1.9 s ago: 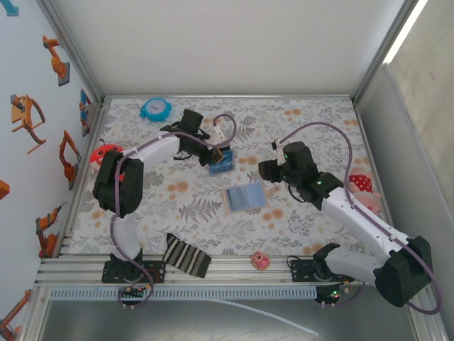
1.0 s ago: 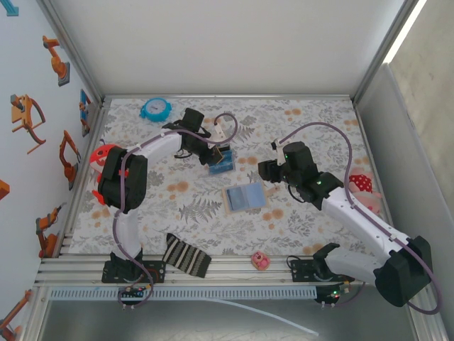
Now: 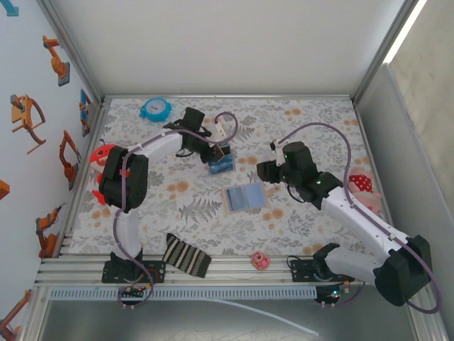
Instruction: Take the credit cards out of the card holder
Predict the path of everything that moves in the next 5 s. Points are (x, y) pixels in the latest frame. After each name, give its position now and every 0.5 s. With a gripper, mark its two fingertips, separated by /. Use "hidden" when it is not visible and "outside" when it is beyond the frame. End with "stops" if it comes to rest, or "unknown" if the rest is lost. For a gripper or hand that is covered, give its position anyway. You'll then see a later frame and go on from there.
robot's left gripper: (223, 154)/(224, 156) (216, 147)/(222, 158) (185, 139)/(206, 152) (153, 148)/(179, 150) (147, 151)/(174, 150) stops
robot's right gripper: (260, 165)/(273, 162) (257, 169)/(268, 167) (241, 192)/(252, 188) (233, 200)/(244, 195) (230, 204)/(244, 198) (232, 204)/(242, 199) (233, 203)/(237, 201) (228, 205)/(237, 201) (235, 200)/(242, 198) (230, 204)/(235, 202) (226, 207)/(232, 205)

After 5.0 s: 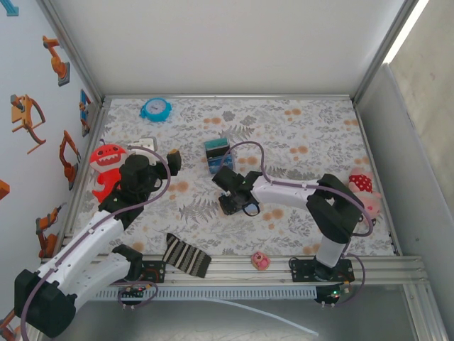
robot's left gripper: (147, 150)/(173, 149) (147, 150)/(173, 149) (147, 150)/(173, 149) (147, 150)/(174, 149) (150, 147)/(176, 147) (150, 148)/(176, 147) (152, 148)/(178, 148) (163, 160)/(189, 161) (182, 179)/(206, 183) (197, 188)/(220, 195) (201, 189)/(224, 196)
robot's right gripper: (226, 207)/(232, 204) (225, 210)/(233, 206) (228, 209)/(233, 206) (231, 207)/(233, 206) (234, 202)/(236, 201) (240, 198)/(246, 196) (256, 200)/(262, 199) (263, 201)/(267, 201) (254, 198)/(257, 198) (244, 197)/(247, 197) (239, 197)/(242, 197)

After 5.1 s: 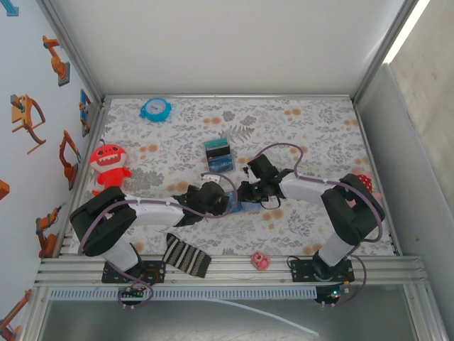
blue VIP credit card: (233, 202) (233, 202) (232, 201) (231, 201) (232, 200) (235, 200) (238, 200) (239, 199) (239, 199) (240, 198) (243, 196)
robot's left gripper: (202, 189)/(225, 196) (202, 189)/(225, 197) (201, 189)/(223, 197) (199, 188)/(222, 196) (200, 188)/(222, 196) (200, 188)/(223, 196) (199, 187)/(221, 196) (209, 176)/(232, 186) (212, 180)/(233, 192) stops
robot's right gripper: (238, 197)/(242, 198) (237, 198)/(240, 198) (237, 198)/(239, 199) (237, 198)/(238, 198) (239, 197)/(239, 197) (243, 197)/(243, 197) (246, 198)/(246, 198) (246, 197)/(246, 197) (248, 196)/(248, 196) (244, 192)/(245, 193) (242, 194)/(243, 194)

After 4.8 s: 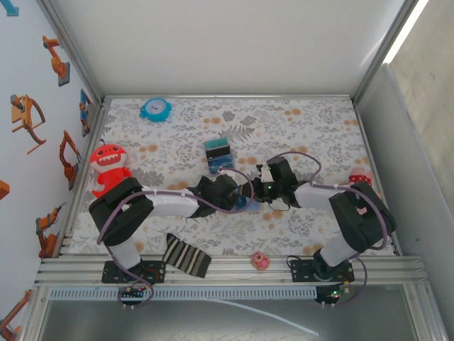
blue VIP credit card: (240, 197) (246, 195) (249, 191) (247, 185) (241, 186) (240, 190) (239, 189) (229, 180) (218, 167) (220, 161) (223, 163)
robot's left gripper: (212, 181)/(233, 193) (212, 181)/(233, 192) (208, 166)/(231, 176) (205, 155)/(226, 168) (220, 166)/(233, 182) (231, 178)/(235, 187) (234, 188)/(234, 188) (224, 183)/(224, 184) (209, 166)/(209, 166) (215, 166)/(215, 166) (217, 166)/(217, 166)
robot's right gripper: (241, 192)/(243, 193) (246, 194)/(246, 194) (253, 186)/(253, 186) (249, 180)/(249, 180) (242, 183)/(242, 183) (241, 186)/(241, 186) (242, 187)/(242, 187) (240, 182)/(245, 175) (232, 171)/(238, 164) (230, 167)/(233, 162) (230, 165)/(231, 164)

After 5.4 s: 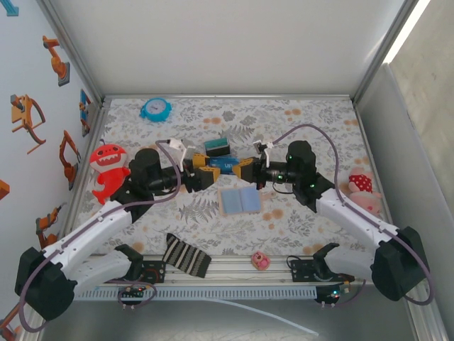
blue VIP credit card: (224, 166) (229, 178) (230, 182) (230, 183) (231, 184) (221, 166) (220, 158) stops
robot's left gripper: (211, 159)/(219, 170) (213, 151)/(223, 166) (228, 167)/(232, 176) (231, 175)/(233, 181) (232, 179)/(232, 180) (223, 162)/(223, 163) (224, 153)/(224, 153) (225, 153)/(225, 154) (224, 155)/(224, 155) stops
robot's right gripper: (233, 168)/(233, 168) (237, 179)/(237, 179) (237, 182)/(237, 182) (238, 183)/(238, 183) (238, 184)/(240, 181) (247, 173)/(257, 166) (254, 169)/(266, 164) (257, 168)/(269, 164) stops

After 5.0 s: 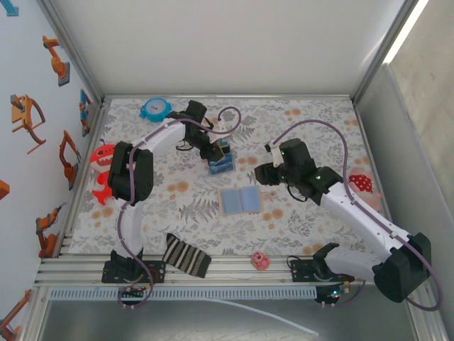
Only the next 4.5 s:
robot's left gripper: (223, 153)/(225, 158) (221, 150)/(224, 159) (221, 148)/(225, 158) (212, 137)/(221, 153) (174, 141)/(198, 150) (144, 154)/(170, 151) (137, 158)/(163, 150) (134, 158)/(159, 148) stops
robot's right gripper: (258, 170)/(270, 166) (258, 170)/(270, 166) (258, 171)/(270, 167) (253, 177)/(265, 173) (237, 197)/(248, 193) (225, 204)/(236, 199) (223, 207)/(236, 201) stops

